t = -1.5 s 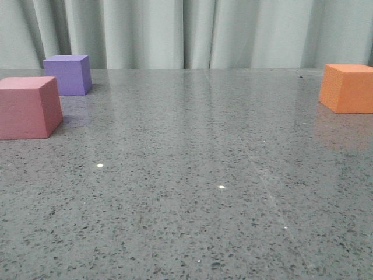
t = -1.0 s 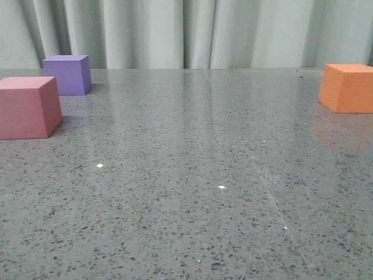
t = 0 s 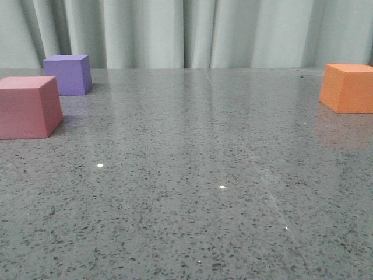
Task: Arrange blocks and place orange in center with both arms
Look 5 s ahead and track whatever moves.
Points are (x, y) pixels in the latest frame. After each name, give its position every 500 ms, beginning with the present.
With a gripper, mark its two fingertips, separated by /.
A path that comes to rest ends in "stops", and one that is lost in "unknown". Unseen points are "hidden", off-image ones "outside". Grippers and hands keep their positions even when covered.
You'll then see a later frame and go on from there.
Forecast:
orange block: (350, 88) (350, 88) (350, 88) (350, 88) (350, 88) (350, 88) (350, 88) (349, 88) (349, 88) (330, 61) (257, 36)
robot's right gripper: outside outside outside outside outside (359, 13)/outside (335, 54)/outside (327, 85)/(368, 89) (329, 90)/(364, 93) (317, 72)/(350, 75) (229, 31)/(262, 36)

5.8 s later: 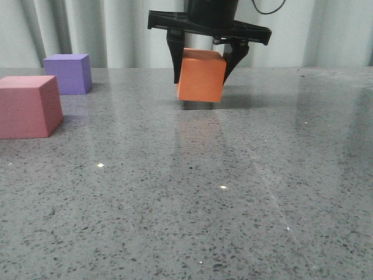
orange block: (201, 75) (201, 78) (200, 82) (199, 85) stops
robot's left gripper: outside outside outside outside outside outside outside outside outside outside (184, 26)/(196, 41)
robot's right gripper: (181, 76)/(214, 81) (181, 79)/(214, 84) (175, 79)/(214, 86) (175, 44)/(215, 53) outside outside/(244, 5) outside outside/(361, 22) outside/(358, 18) outside/(354, 15) outside/(354, 15)

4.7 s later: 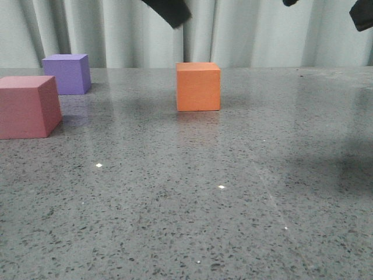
orange block: (199, 87) (199, 87) (199, 87) (199, 86) (197, 72) (191, 36) hidden (21, 10) (30, 45) (47, 73) (49, 78)
robot's left gripper: outside/(182, 11) (186, 40)/(198, 55) (188, 66)/(201, 81) (190, 76)/(199, 87) (193, 65)/(200, 72) (146, 14)/(163, 9) outside outside/(28, 9) (19, 44)/(49, 41) (32, 76)/(60, 74) (32, 78)/(63, 75)

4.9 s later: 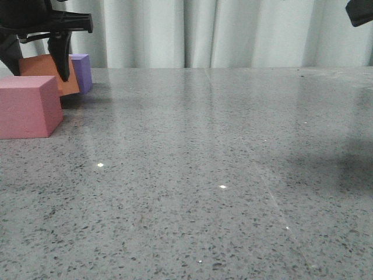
orange block: (50, 77) (49, 81) (48, 84) stops
robot's left gripper: (33, 78)/(62, 75) (28, 78)/(67, 74) (38, 51)/(78, 46) outside outside outside outside outside outside outside outside
robot's right gripper: outside/(350, 11) outside/(350, 11) outside/(350, 11) outside outside outside outside outside outside stops

